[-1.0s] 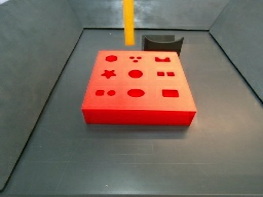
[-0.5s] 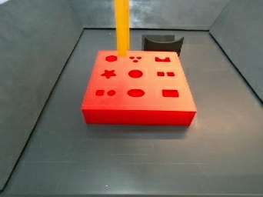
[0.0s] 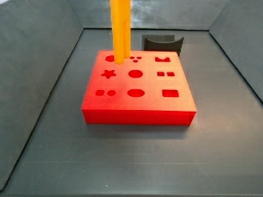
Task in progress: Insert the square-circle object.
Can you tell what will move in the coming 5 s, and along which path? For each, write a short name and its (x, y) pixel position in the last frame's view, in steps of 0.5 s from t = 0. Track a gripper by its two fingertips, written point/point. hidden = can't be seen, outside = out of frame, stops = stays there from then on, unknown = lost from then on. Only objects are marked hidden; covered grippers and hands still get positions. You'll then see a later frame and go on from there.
yellow two-pronged square-circle peg: (121, 15) (121, 21) (119, 33) (107, 46) (103, 52) (96, 54) (96, 55) (100, 57) (101, 57) (102, 58) (103, 59)
gripper: outside outside (121, 17)/(116, 10) (102, 31)/(106, 22) (98, 39)/(103, 29) (94, 41)/(99, 32) (90, 43)/(96, 33) (96, 44)/(100, 34) (102, 45)/(105, 36) (90, 47)/(94, 37) (98, 49)/(102, 39)

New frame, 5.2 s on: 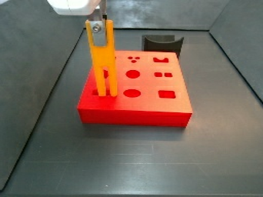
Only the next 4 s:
yellow two-pronged square-circle peg: (104, 59) (100, 59) (97, 59) (94, 59) (94, 63) (94, 67) (97, 76) (102, 87) (104, 89)
red block with shaped holes: (136, 87) (136, 87) (136, 87) (136, 87) (135, 87) (134, 87) (134, 89) (137, 92) (140, 93)
gripper: (99, 47)/(103, 38) (91, 45)/(96, 36) (92, 44)/(97, 34) (88, 47)/(93, 37) (91, 46)/(96, 37) (87, 55)/(93, 45) (91, 65)/(96, 54) (99, 81)/(104, 69) (99, 81)/(105, 69)

